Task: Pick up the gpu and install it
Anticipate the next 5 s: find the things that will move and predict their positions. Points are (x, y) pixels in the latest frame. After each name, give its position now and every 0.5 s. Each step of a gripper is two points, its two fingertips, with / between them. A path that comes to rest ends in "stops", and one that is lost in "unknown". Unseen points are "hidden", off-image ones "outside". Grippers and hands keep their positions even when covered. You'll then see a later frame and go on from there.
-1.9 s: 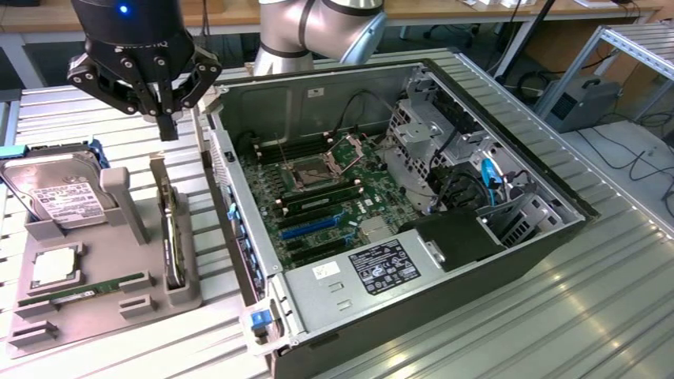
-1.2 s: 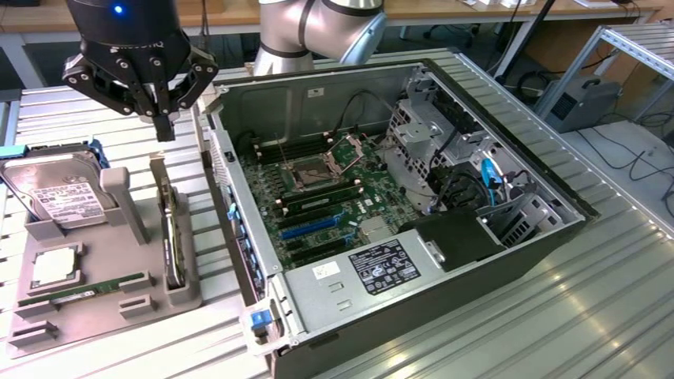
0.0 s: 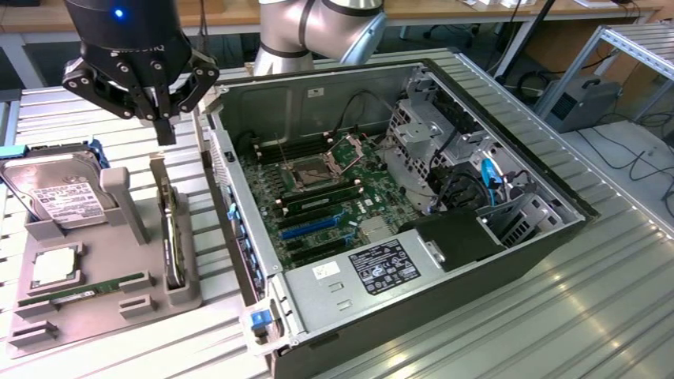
gripper: (168, 141)/(168, 141) (169, 144)/(168, 144) (170, 147)/(169, 147) (171, 151)/(170, 151) (171, 153)/(171, 154) (172, 156)/(171, 156) (172, 158)/(171, 158) (172, 158)/(171, 158) (172, 158)/(171, 158) (179, 157)/(164, 159) (188, 155)/(155, 160)

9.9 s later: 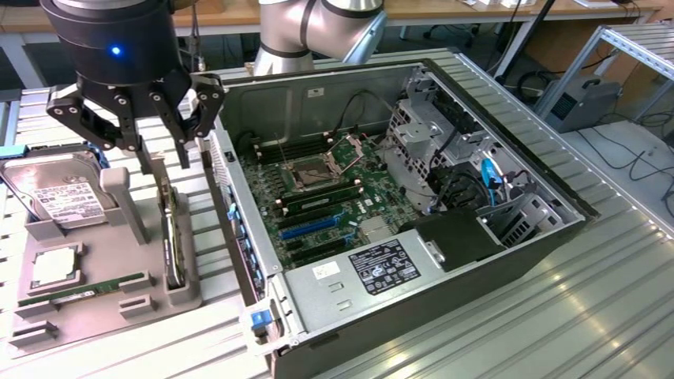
gripper: (183, 164)/(151, 169) (183, 164)/(150, 170) (180, 167)/(148, 173) (178, 171)/(145, 177) (176, 175)/(144, 180) (175, 178)/(143, 183) stops

